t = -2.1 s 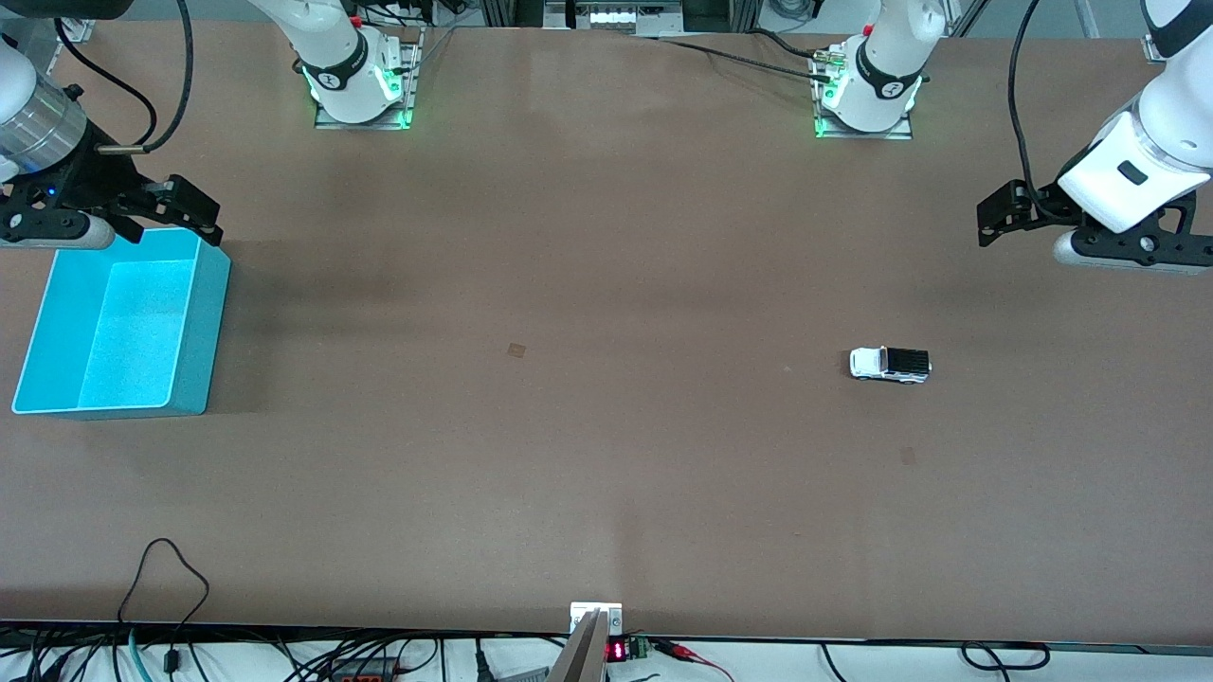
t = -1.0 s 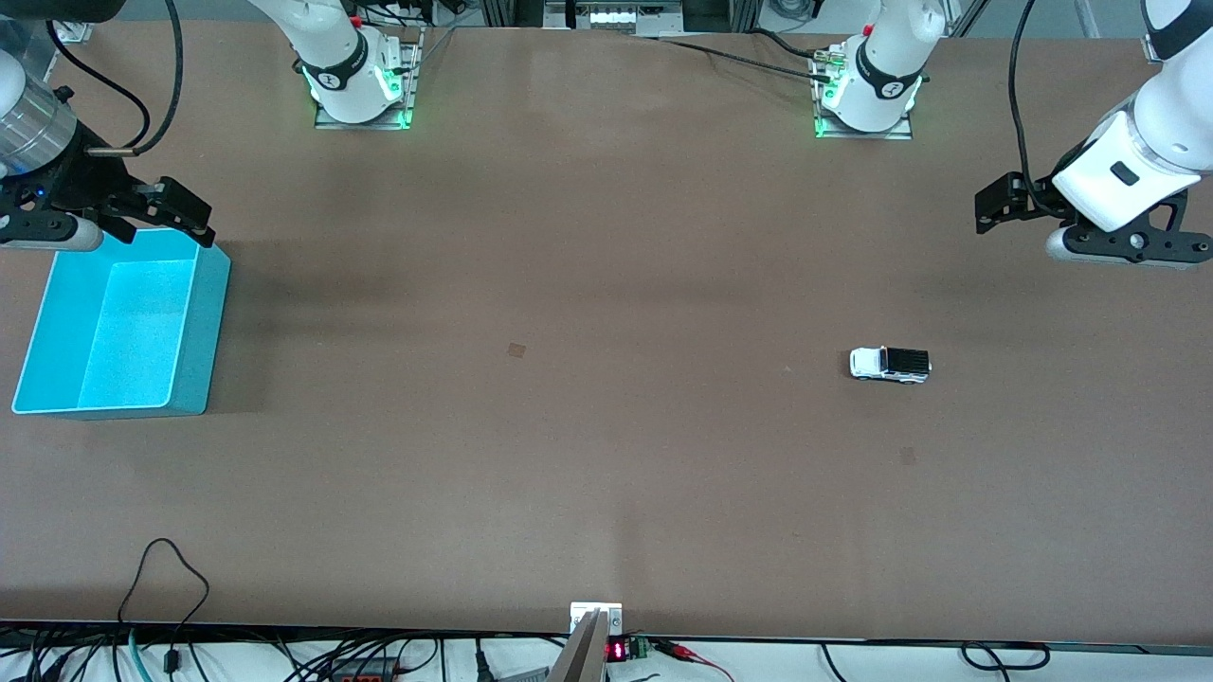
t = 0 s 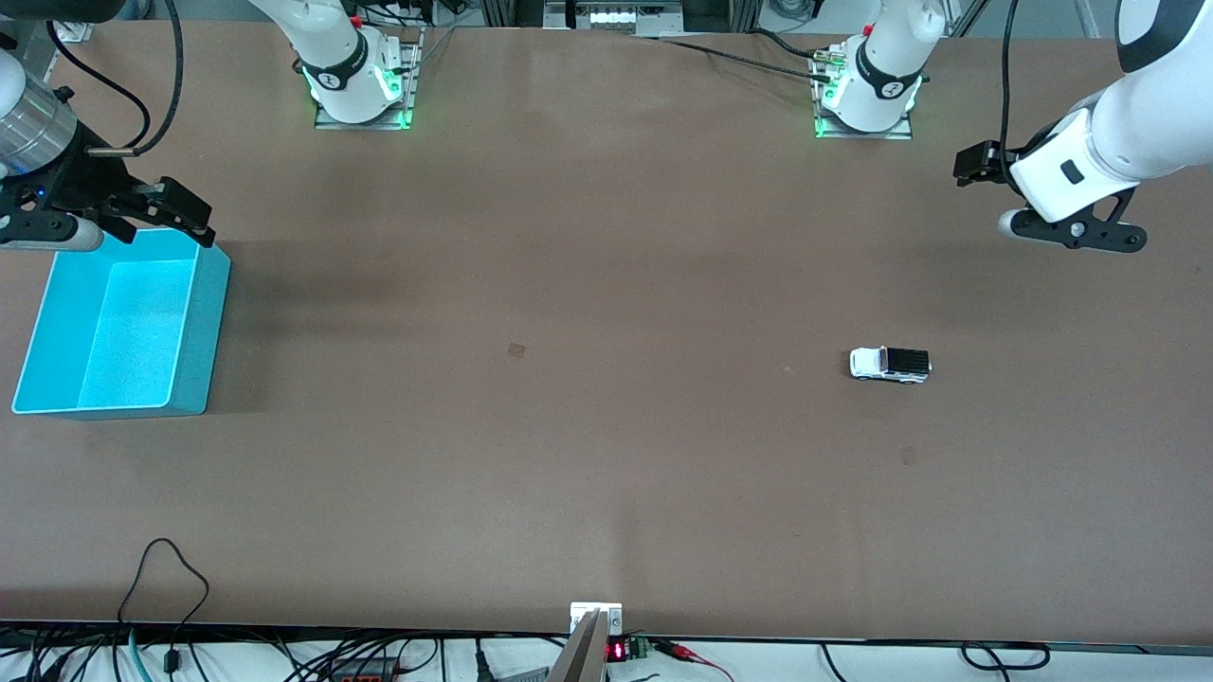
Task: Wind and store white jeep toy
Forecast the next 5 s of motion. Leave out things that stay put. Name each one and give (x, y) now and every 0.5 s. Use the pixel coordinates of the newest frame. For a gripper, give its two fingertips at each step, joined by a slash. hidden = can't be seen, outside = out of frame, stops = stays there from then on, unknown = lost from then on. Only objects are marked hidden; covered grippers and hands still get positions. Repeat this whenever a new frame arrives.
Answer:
white jeep toy: (889, 364) (889, 364) (889, 364) (889, 364) (889, 364) (893, 363) (903, 361) (917, 360) (973, 364) stops
robot's left gripper: (965, 179)/(1037, 189) (967, 198)/(1030, 229) (959, 255)/(996, 304) (938, 313)/(954, 365) (917, 331)/(926, 380) (896, 344)/(899, 370) (896, 345)/(899, 369) (924, 344)/(927, 369) (991, 350)/(993, 375) (996, 350)/(999, 375) (1000, 346)/(1004, 379)

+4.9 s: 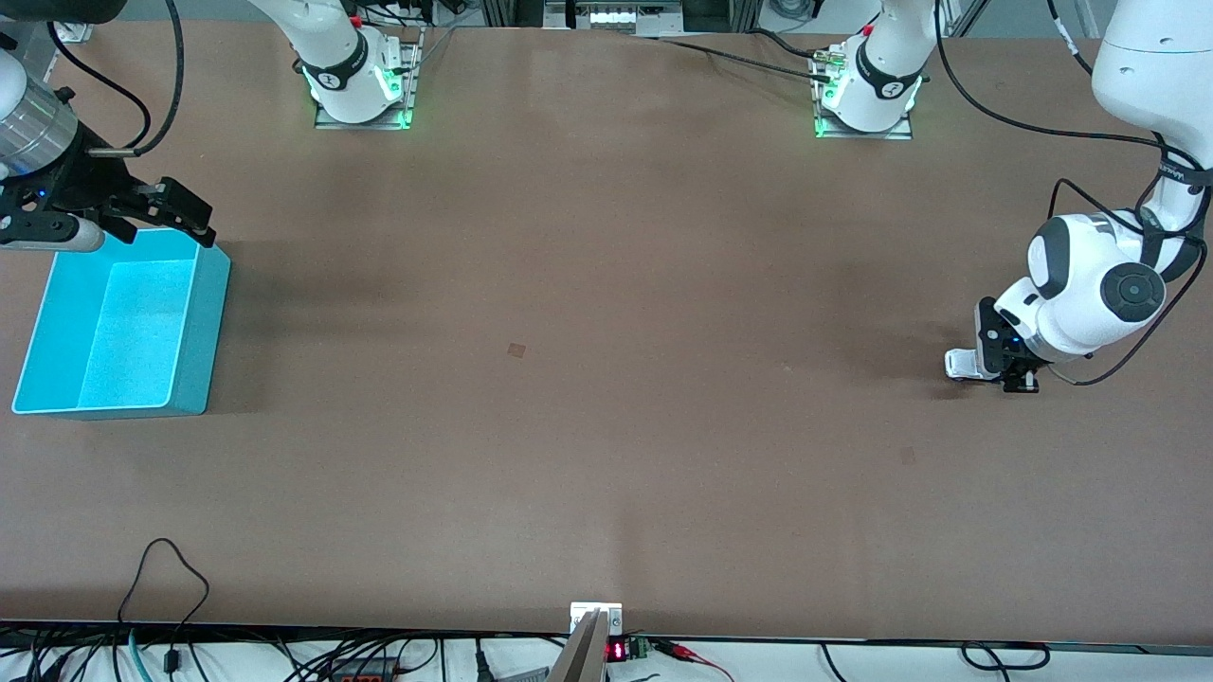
white jeep toy: (986, 366) (949, 362) (862, 355) (775, 349) (682, 342) (586, 335) (489, 327) (440, 323) (404, 320) stops
robot's left gripper: (999, 347)/(1002, 377) (1023, 325)/(1031, 375) (1032, 298)/(1048, 352) (1009, 279)/(1042, 332) (997, 256)/(1051, 303) (1005, 241)/(1080, 266) (1023, 246)/(1099, 254) (1023, 218)/(1101, 226) (1011, 217)/(1089, 226) stops
robot's right gripper: (136, 237)/(208, 240) (136, 237)/(208, 240) (136, 237)/(208, 240) (136, 237)/(208, 240) (136, 237)/(208, 240) (136, 237)/(208, 240) (136, 237)/(208, 240) (136, 237)/(208, 240) (152, 241)/(222, 244) (192, 274)/(257, 254) (276, 309)/(322, 268)

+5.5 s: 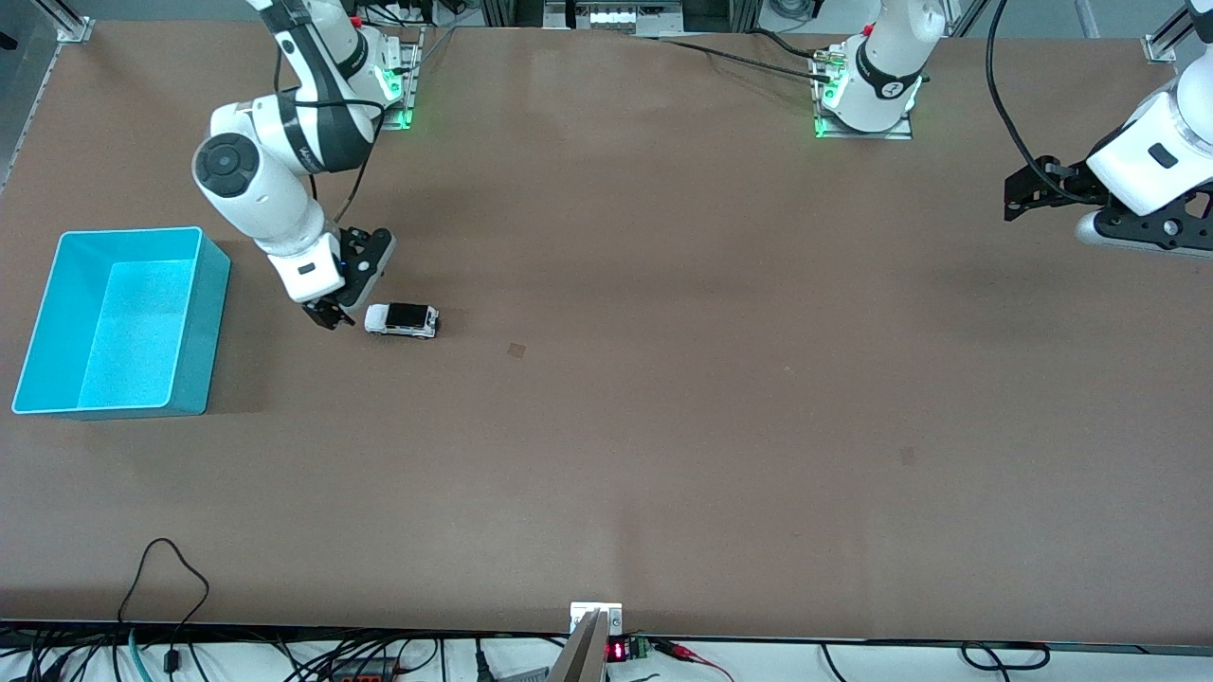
white jeep toy: (402, 320) (400, 324) (398, 328) (390, 331) (347, 327) (267, 324) (188, 314) (134, 308) (133, 309) (146, 314) (152, 316)
robot's right gripper: (351, 321)/(376, 275) (382, 340)/(398, 296) (396, 345)/(408, 309) (391, 344)/(399, 320) (338, 338)/(355, 314) (251, 326)/(278, 309) (166, 319)/(198, 308) (112, 314)/(145, 308) (113, 319)/(143, 316) (132, 320)/(160, 318) (117, 320)/(164, 316)

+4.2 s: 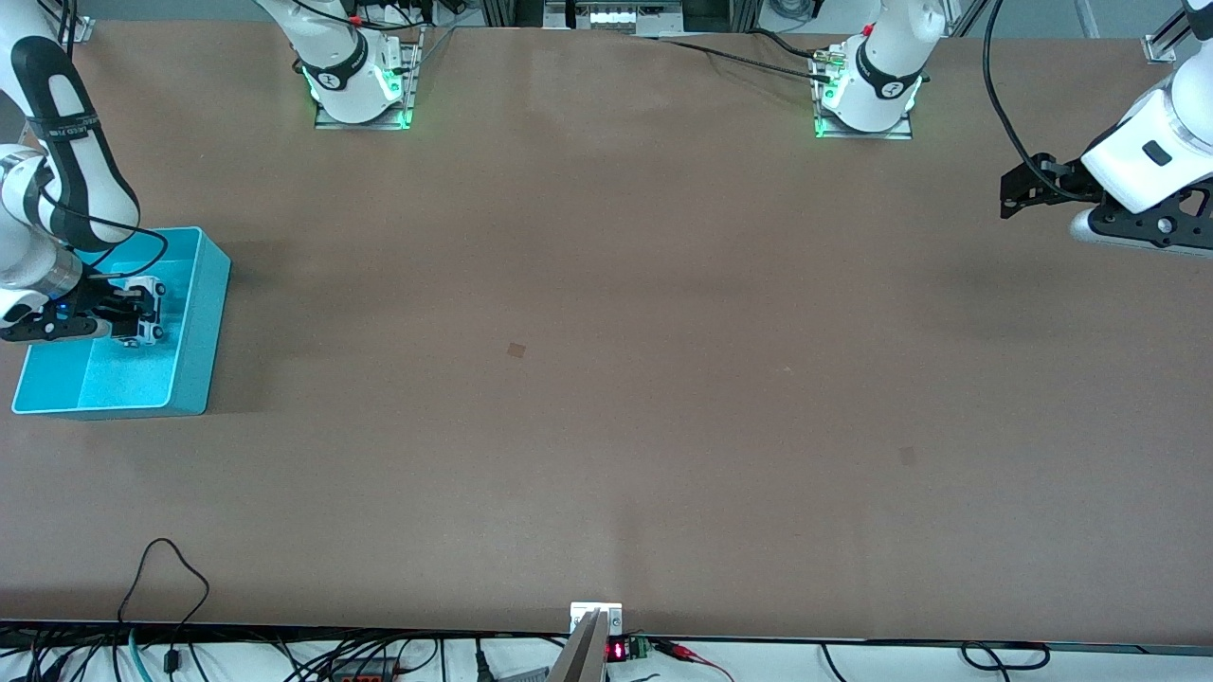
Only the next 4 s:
robot's right gripper: (122, 320)/(151, 317) (132, 322)/(161, 319) (98, 316)/(154, 308) (68, 317)/(134, 301) (75, 334)/(147, 313) (108, 306)/(181, 294) (120, 260)/(195, 255) (115, 205)/(191, 204) (119, 199)/(194, 198)

